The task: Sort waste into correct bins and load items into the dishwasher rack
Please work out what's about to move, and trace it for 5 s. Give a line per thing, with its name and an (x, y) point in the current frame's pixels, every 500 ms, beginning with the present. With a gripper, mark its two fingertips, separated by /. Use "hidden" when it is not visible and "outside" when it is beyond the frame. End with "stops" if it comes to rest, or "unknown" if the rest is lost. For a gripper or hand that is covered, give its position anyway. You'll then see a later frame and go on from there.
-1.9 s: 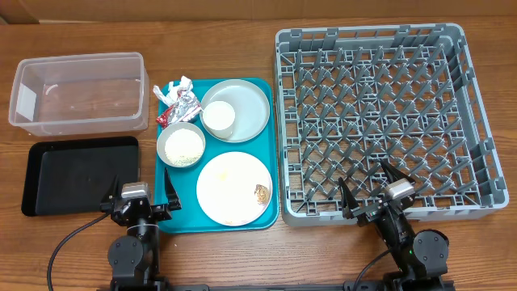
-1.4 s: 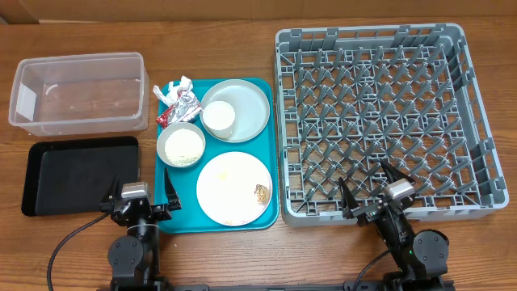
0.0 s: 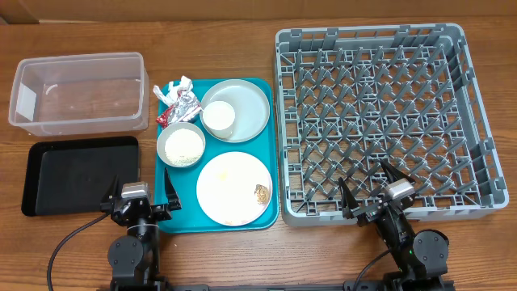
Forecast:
robot's left gripper: (120, 174)/(165, 169) (120, 174)/(165, 169) (120, 174)/(165, 169) (120, 174)/(165, 169) (120, 173)/(166, 168) (137, 162)/(185, 170) (129, 139)/(178, 140) (114, 150)/(160, 136) (135, 134)/(170, 128) (189, 122)/(210, 123) (197, 112)/(213, 112)
robot's right gripper: (341, 178)/(381, 161) (340, 178)/(381, 161) (341, 178)/(381, 161) (341, 178)/(381, 161) (341, 178)/(381, 161) (343, 179)/(380, 160) (354, 163)/(395, 155) (330, 123)/(368, 121) (315, 123)/(356, 125) (323, 126)/(364, 132) (323, 129)/(365, 135)

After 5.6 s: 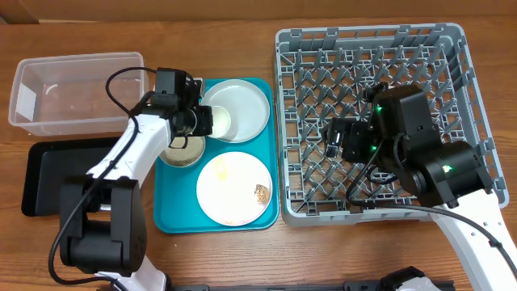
white cup: (217, 121) (219, 104) (251, 105) (257, 109) (261, 113) (266, 123) (272, 136) (272, 136) (270, 134) (309, 109) (372, 140)
robot's left gripper: (206, 122)/(208, 122) (212, 105)/(213, 105) (237, 97)/(237, 97) (245, 108)/(245, 108) (253, 111)/(253, 112) (253, 114)/(253, 114) (257, 125)/(257, 125) (260, 125)/(260, 125) (254, 112)/(267, 139) (225, 111)/(252, 131) (209, 109)/(238, 124)
robot's right gripper: (324, 132)/(366, 138) (323, 130)/(365, 136) (286, 132)/(310, 115) (279, 167)/(283, 126) (282, 148)/(288, 108) (280, 146)/(287, 100) (293, 142)/(294, 105) (289, 153)/(285, 118) (285, 146)/(283, 119) (317, 109)/(328, 98) (378, 136)/(401, 141)

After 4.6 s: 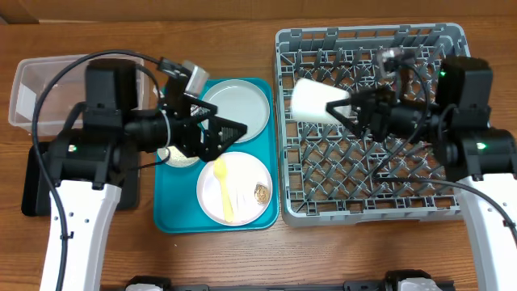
white cup: (318, 103) (385, 150) (390, 155) (395, 160) stops
yellow spoon: (224, 188) (224, 188) (224, 188) (224, 188) (224, 188) (224, 188) (224, 188) (224, 188) (224, 188) (230, 182) (265, 134)
robot's left gripper: (217, 110)/(245, 128) (209, 109)/(238, 124) (209, 109)/(238, 124) (209, 110)/(238, 125) (190, 126)/(226, 130) (168, 167)/(206, 159) (95, 163)/(139, 135) stops
robot's right gripper: (329, 106)/(342, 99) (388, 144)/(413, 151) (412, 154)/(438, 165) (403, 142)/(438, 158) (380, 118)/(419, 125) (364, 126)/(393, 127) (268, 144)/(298, 141) (218, 170)/(239, 166) (217, 184)/(231, 181) (230, 180)/(234, 179) (256, 119)/(262, 119)

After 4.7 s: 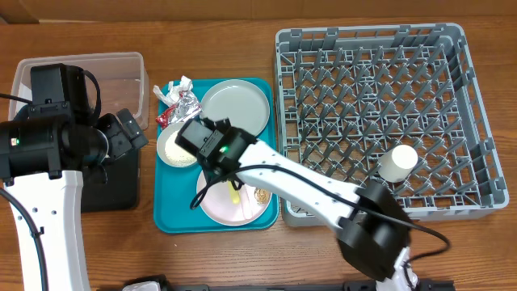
yellow spoon: (229, 170) (289, 110) (288, 104) stops
pale pink fork: (242, 188) (242, 188) (242, 188) (242, 188) (242, 188) (242, 188) (271, 151) (293, 124) (292, 135) stops
robot's left gripper: (93, 164)/(137, 136) (93, 164)/(137, 136) (93, 164)/(137, 136) (93, 164)/(137, 136) (93, 164)/(137, 136) (93, 164)/(137, 136) (93, 164)/(137, 136) (93, 164)/(137, 136) (93, 164)/(137, 136) (93, 163)/(137, 136) (129, 155)/(171, 131)
robot's right gripper: (225, 163)/(230, 162) (287, 101)/(294, 101) (291, 108)/(306, 106) (229, 162)/(249, 158) (238, 180)/(255, 179) (244, 185)/(250, 184) (244, 153)/(247, 152) (299, 96)/(305, 96) (275, 117)/(297, 113) (271, 130)/(301, 127) (332, 112)/(379, 116)

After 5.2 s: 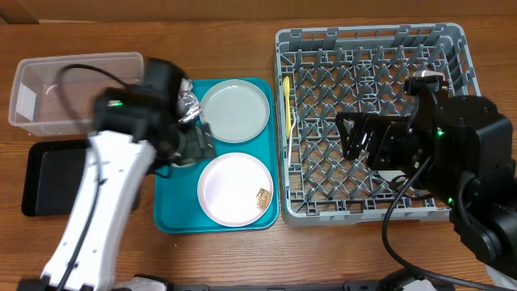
pale pink plate: (235, 189) (235, 189) (235, 189) (236, 192) (231, 186) (190, 171) (109, 176) (79, 177) (67, 171) (66, 159) (64, 150)
brown food scrap: (263, 198) (263, 198) (263, 198) (260, 201) (257, 199) (223, 179) (144, 171) (111, 175) (104, 176) (114, 171) hidden
robot's left gripper: (164, 165)/(209, 153) (188, 207)/(220, 197) (188, 213)/(213, 206) (201, 206)/(202, 205) (194, 199)/(194, 199) (159, 194)/(159, 194) (88, 212)/(88, 212) (34, 219)/(34, 219) (59, 195)/(59, 195) (53, 197)/(53, 197) (51, 180)/(51, 180)
robot's right gripper: (339, 117)/(385, 121) (338, 127)/(385, 133) (338, 127)/(385, 133) (338, 128)/(385, 133) (338, 127)/(385, 133) (339, 127)/(385, 133) (339, 131)/(386, 136) stops

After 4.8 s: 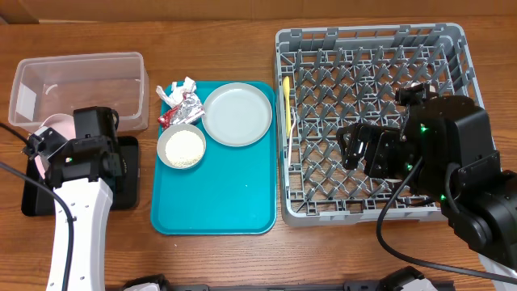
pale pink plate: (63, 151) (65, 148) (93, 129) (150, 120) (215, 125) (296, 119) (398, 80) (418, 80) (415, 96) (415, 103) (415, 103)
robot's left gripper: (49, 185)/(49, 184) (49, 178)/(49, 178) (57, 176)/(57, 176) (171, 118)/(172, 118) (209, 127)/(214, 127) (202, 125)/(224, 128) (196, 120)/(224, 127) (195, 122)/(225, 128) (193, 125)/(228, 132) (181, 142)/(216, 139) (212, 152)/(235, 135)
robot's right gripper: (340, 133)/(387, 139) (339, 133)/(386, 139) (339, 133)/(387, 139) (313, 117)/(353, 110) (289, 122)/(297, 116) (324, 115)/(326, 114) (449, 83)/(452, 83) (444, 82)/(446, 82) (411, 89)/(457, 88) (392, 79)/(442, 87) (359, 106)/(398, 111)

